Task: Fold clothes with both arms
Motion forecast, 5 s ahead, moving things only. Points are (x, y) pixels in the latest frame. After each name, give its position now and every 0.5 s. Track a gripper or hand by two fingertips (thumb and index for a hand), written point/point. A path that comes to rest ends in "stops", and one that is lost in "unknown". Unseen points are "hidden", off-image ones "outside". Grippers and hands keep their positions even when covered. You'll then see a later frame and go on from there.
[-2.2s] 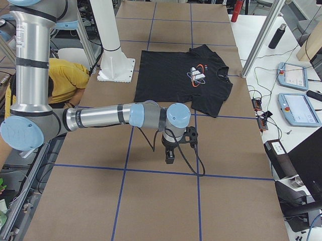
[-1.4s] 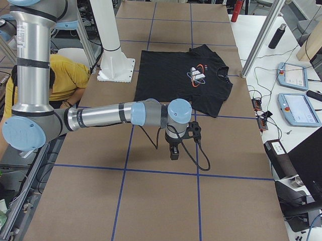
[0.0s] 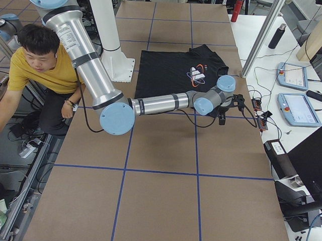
pink plush toy: hidden (43, 159) (43, 164) (43, 173) (42, 180) (42, 181) hidden hidden (5, 93) (26, 94) (55, 96)
green-handled reacher stick: hidden (10, 95) (16, 106) (25, 122) (33, 137) (38, 137) (26, 120) (14, 102) (18, 85) (32, 100) (48, 126)
hand on the left: outside (23, 95)/(23, 99) (27, 96)/(25, 100) (32, 99)/(28, 101) (37, 101)/(31, 102) (38, 104)/(33, 105) (33, 96)/(31, 98) (27, 88)/(29, 92) (26, 83)/(26, 87) (36, 87)/(34, 91) (48, 93)/(45, 97)
hand on the right: (63, 115)/(66, 118) (55, 142)/(56, 145) (53, 150)/(54, 154) (54, 148)/(56, 152) (56, 146)/(58, 149) (56, 140)/(58, 143) (57, 136)/(58, 140) (58, 132)/(57, 136) (39, 117)/(37, 123) (45, 109)/(42, 114) (61, 103)/(57, 108)
robot's right gripper: (220, 110)/(221, 123) (225, 105)/(223, 118) (224, 105)/(221, 118) (223, 106)/(220, 117) (220, 110)/(217, 120) (218, 112)/(216, 120) (217, 115)/(217, 117) (215, 103)/(215, 103) (207, 82)/(207, 83) (208, 80)/(208, 80) (210, 75)/(207, 80)

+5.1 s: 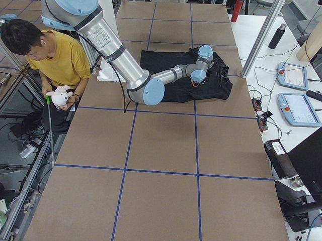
pink plush toy: (60, 96) (65, 92) (69, 88) (71, 86) (67, 91) (62, 95) (56, 96) (49, 97) (43, 98) (44, 98) (46, 99)
green-handled reacher stick: (51, 131) (52, 127) (54, 123) (56, 119) (60, 115) (64, 110) stops
hand on the left: (50, 94)/(47, 98) (50, 100)/(48, 105) (51, 107)/(49, 111) (48, 111)/(47, 115) (37, 107)/(35, 111) (26, 103)/(23, 106) (28, 100)/(23, 104) (33, 97)/(28, 102) (38, 94)/(32, 100) (42, 93)/(36, 98) (45, 92)/(39, 95)
hand on the right: (64, 102)/(59, 106) (66, 98)/(62, 102) (68, 94)/(64, 98) (69, 91)/(66, 96) (68, 94)/(65, 99) (67, 96)/(65, 101) (66, 95)/(65, 102) (64, 93)/(65, 103) (63, 91)/(65, 103) (61, 90)/(63, 101) (59, 89)/(60, 98)
robot's left gripper: outside (200, 13)/(196, 16) (210, 30)/(206, 33) (207, 41)/(205, 43) (205, 44)/(204, 46) (206, 44)/(205, 46) (205, 46)/(205, 46) (205, 39)/(205, 39) (205, 42)/(205, 42) (209, 52)/(209, 52) (210, 58)/(210, 59)
robot's right gripper: (210, 73)/(207, 80) (204, 70)/(200, 81) (196, 76)/(192, 88) (193, 83)/(189, 95) stops

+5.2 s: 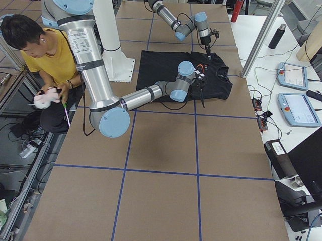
pink plush toy: (47, 99) (51, 100) (56, 101) (55, 101) (53, 100) (50, 100) (50, 101) (49, 102) (48, 102) stops
hand on the left: (46, 91)/(41, 93) (41, 91)/(36, 93) (36, 92)/(30, 93) (40, 91)/(35, 93) (46, 90)/(42, 93) (52, 90)/(49, 93) (53, 91)/(49, 95) (52, 93)/(47, 96) (51, 94)/(46, 97) stops
hand on the right: (58, 88)/(59, 97) (59, 90)/(60, 98) (61, 92)/(61, 99) (61, 92)/(60, 99) (61, 93)/(59, 99) (60, 93)/(58, 99) (59, 89)/(57, 94) (57, 84)/(55, 89) stops
robot's left gripper: (210, 58)/(210, 60) (203, 50)/(203, 53) (192, 41)/(191, 42) (190, 42)/(190, 43) (189, 42)/(189, 43) stops
robot's right gripper: (194, 82)/(190, 94) (193, 79)/(187, 90) (174, 81)/(166, 90) (156, 86)/(147, 93) (140, 93)/(132, 99) (136, 96)/(129, 102) (136, 95)/(129, 101) (137, 96)/(130, 102) (138, 97)/(131, 103) (137, 99)/(132, 103) (135, 100)/(134, 101)

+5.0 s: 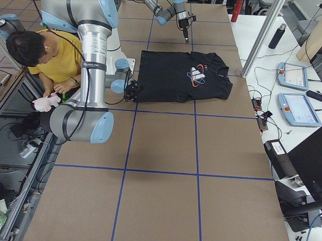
pink plush toy: (46, 103) (46, 103) (45, 102) (43, 103) (43, 102) (44, 101) (44, 101) (45, 101) (44, 100) (43, 98) (42, 96)
robot's left gripper: (187, 42)/(187, 43) (184, 41)/(184, 42) (166, 36)/(167, 36) (150, 39)/(152, 40) (147, 42)/(149, 43) (143, 45)/(145, 47) (143, 49)/(144, 51) (143, 50)/(144, 52) stops
robot's right gripper: (135, 100)/(134, 101) (135, 97)/(134, 97) (135, 90)/(135, 90) (140, 90)/(139, 91) (142, 90)/(142, 90) stops

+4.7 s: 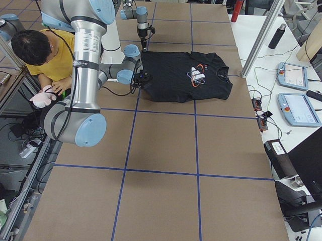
black printed T-shirt: (184, 76) (182, 75) (181, 74) (179, 72) (177, 71) (180, 71) (187, 72) (192, 72) (195, 72) (196, 71) (197, 71)
pink plush toy: (43, 97) (41, 96) (40, 94) (39, 93) (39, 95) (40, 96) (41, 96) (42, 95) (45, 94) (46, 92) (48, 91)
hand on the left: (50, 89)/(43, 92) (49, 88)/(43, 91) (48, 87)/(42, 90) (48, 86)/(42, 89) (50, 84)/(44, 87) (50, 84)/(44, 87) (51, 83)/(44, 87) (51, 82)/(46, 86) (49, 82)/(48, 87) (47, 82)/(46, 87) (44, 82)/(45, 88)
robot's left gripper: (143, 51)/(144, 52) (144, 52)/(144, 52) (143, 49)/(143, 49) (141, 39)/(141, 39) (141, 37)/(142, 37) (151, 35)/(151, 35) (169, 39)/(169, 39) (184, 40)/(184, 40) (198, 39)/(198, 39) (202, 37)/(202, 37) (205, 37)/(205, 37)
robot's right gripper: (142, 88)/(142, 88) (142, 88)/(142, 88) (142, 87)/(142, 87) (135, 83)/(135, 83) (128, 79)/(128, 80) (137, 79)/(137, 79) (162, 78)/(162, 78) (183, 84)/(183, 85) (196, 87)/(196, 87) (201, 87)/(200, 87) (203, 90)/(203, 90)

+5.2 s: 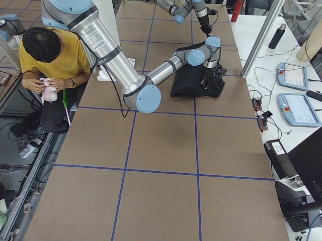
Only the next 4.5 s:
hand on the left: (42, 82)/(44, 88) (44, 83)/(45, 88) (47, 83)/(47, 89) (49, 84)/(48, 89) (48, 84)/(49, 89) (48, 84)/(49, 89) (49, 83)/(50, 87) (51, 82)/(51, 86) (52, 81)/(52, 85) (52, 80)/(52, 84)
hand on the right: (50, 80)/(49, 85) (53, 82)/(52, 86) (56, 83)/(54, 87) (58, 84)/(57, 88) (58, 86)/(57, 89) (58, 86)/(56, 90) (58, 87)/(56, 91) stops
robot's left gripper: (208, 38)/(208, 38) (210, 40)/(210, 40) (210, 42)/(210, 42) stops
robot's right gripper: (205, 91)/(205, 91) (210, 95)/(210, 96) (210, 96)/(210, 96) (212, 94)/(211, 95) (214, 94)/(213, 95) (213, 89)/(206, 96) (193, 89)/(185, 98) (184, 90)/(176, 99) (180, 90)/(173, 99) (178, 94)/(176, 96)

